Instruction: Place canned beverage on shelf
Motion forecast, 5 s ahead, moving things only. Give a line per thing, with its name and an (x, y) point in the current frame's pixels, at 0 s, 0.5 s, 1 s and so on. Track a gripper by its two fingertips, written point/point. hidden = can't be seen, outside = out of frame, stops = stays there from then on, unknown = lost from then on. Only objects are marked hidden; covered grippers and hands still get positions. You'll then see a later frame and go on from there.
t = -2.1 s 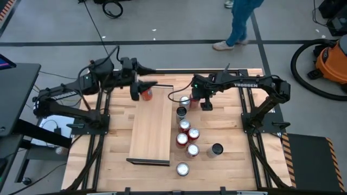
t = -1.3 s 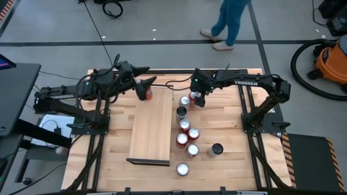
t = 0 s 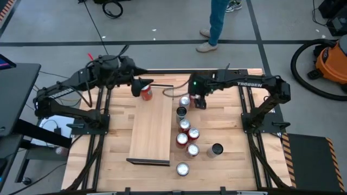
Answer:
red soda can: (193, 99) (193, 98) (196, 97) (199, 95) (202, 94) (205, 95) (205, 95) (205, 95) (203, 96) (200, 93) (195, 89)
robot's left gripper: (148, 72)/(153, 81) (149, 78)/(154, 83) (150, 83)/(154, 88) (150, 76)/(154, 87) (148, 73)/(153, 85) (145, 72)/(150, 83) (146, 72)/(150, 83) (144, 68)/(149, 78) (144, 67)/(149, 77) (148, 78)/(152, 87) (149, 80)/(153, 89)
robot's right gripper: (194, 101)/(195, 90) (191, 98)/(191, 86) (191, 93)/(195, 83) (195, 88)/(204, 83) (204, 84)/(214, 79) (208, 84)/(214, 76) (200, 86)/(207, 77) (200, 93)/(211, 87) (201, 96)/(208, 91) (200, 97)/(203, 89) (196, 92)/(199, 82)

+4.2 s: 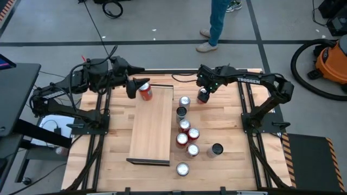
red soda can: (203, 96) (198, 91) (191, 89) (179, 91) (168, 93) (167, 92) (167, 88) (166, 85) (164, 86) (161, 89) (160, 93)
robot's left gripper: (145, 70)/(150, 80) (149, 79)/(152, 88) (148, 84)/(152, 92) (147, 84)/(149, 92) (145, 87)/(147, 95) (144, 90)/(146, 98) (150, 84)/(156, 92) (150, 75)/(157, 84) (150, 77)/(157, 86) (141, 75)/(146, 84) (138, 73)/(143, 82)
robot's right gripper: (201, 98)/(206, 91) (199, 95)/(202, 86) (192, 91)/(195, 81) (180, 94)/(183, 84) (169, 95)/(171, 85) (169, 96)/(171, 86) (169, 91)/(170, 80) (171, 88)/(171, 77) (165, 87)/(166, 76) (159, 93)/(160, 82) (158, 95)/(159, 85)

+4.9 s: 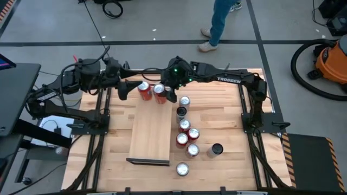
robot's left gripper: (138, 73)/(142, 82) (139, 73)/(143, 82) (145, 74)/(149, 83) (149, 68)/(154, 79) (148, 68)/(153, 80) (148, 68)/(153, 78) (148, 69)/(153, 78) (149, 66)/(153, 77) (149, 67)/(153, 79) stops
robot's right gripper: (159, 96)/(159, 85) (160, 95)/(161, 83) (172, 90)/(174, 76) (181, 102)/(182, 89) (180, 115)/(179, 102) (181, 116)/(180, 106) (180, 112)/(182, 105) (179, 109)/(184, 103) (182, 113)/(181, 102) (184, 116)/(179, 103) (182, 115)/(179, 103)

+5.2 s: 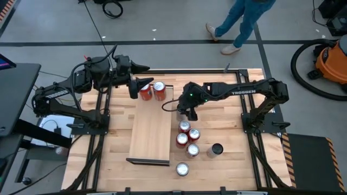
slim silver can with black top: (182, 113) (180, 115) (181, 109) (182, 99) (177, 93) (173, 98) (170, 98) (168, 98) (164, 96) (158, 94) (158, 95)
robot's left gripper: (150, 69)/(154, 79) (150, 68)/(154, 79) (150, 68)/(154, 79) (154, 81)/(158, 93) (166, 97)/(169, 109) (167, 97)/(171, 109) (165, 101)/(169, 111) (165, 101)/(169, 111) (163, 101)/(165, 112) (162, 99)/(162, 109) (164, 101)/(163, 110)
robot's right gripper: (181, 114)/(180, 103) (179, 112)/(183, 104) (180, 107)/(184, 99) (181, 96)/(185, 87) (179, 91)/(183, 82) (175, 96)/(179, 86) (170, 95)/(174, 86) (170, 98)/(172, 86) (179, 97)/(180, 81) (166, 97)/(168, 82) (159, 97)/(157, 83)

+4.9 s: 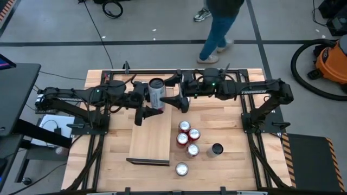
slim silver can with black top: (157, 95) (162, 96) (166, 97) (166, 97) (168, 94) (168, 97) (162, 105) stops
robot's left gripper: (164, 101)/(163, 111) (167, 103)/(167, 111) (169, 103)/(169, 112) (168, 97)/(169, 108) (159, 87)/(165, 101) (152, 90)/(158, 102) (146, 80)/(151, 92) (153, 82)/(159, 94) (154, 82)/(160, 95) (148, 78)/(154, 91) (154, 88)/(159, 102)
robot's right gripper: (159, 98)/(158, 83) (160, 96)/(158, 83) (159, 96)/(158, 85) (159, 95)/(159, 86) (161, 94)/(162, 84) (161, 98)/(163, 88) (154, 105)/(157, 95) (154, 106)/(156, 96) (153, 106)/(156, 93) (157, 96)/(160, 82) (175, 103)/(176, 89)

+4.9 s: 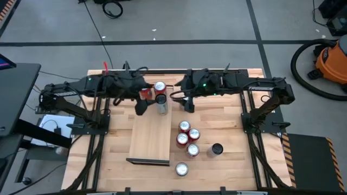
robot's left gripper: (153, 87)/(157, 101) (152, 85)/(157, 99) (148, 88)/(153, 102) (147, 85)/(153, 99) (145, 82)/(152, 96) (145, 85)/(150, 99) (145, 84)/(151, 99) (143, 81)/(150, 96) (148, 95)/(151, 110) (158, 91)/(162, 106) (157, 95)/(161, 106)
robot's right gripper: (173, 101)/(175, 87) (173, 115)/(173, 104) (169, 114)/(170, 105) (165, 116)/(166, 107) (164, 118)/(165, 109) (165, 105)/(167, 96) (162, 109)/(164, 100) (161, 118)/(162, 108) (164, 113)/(166, 104) (167, 111)/(168, 102) (171, 111)/(172, 101)

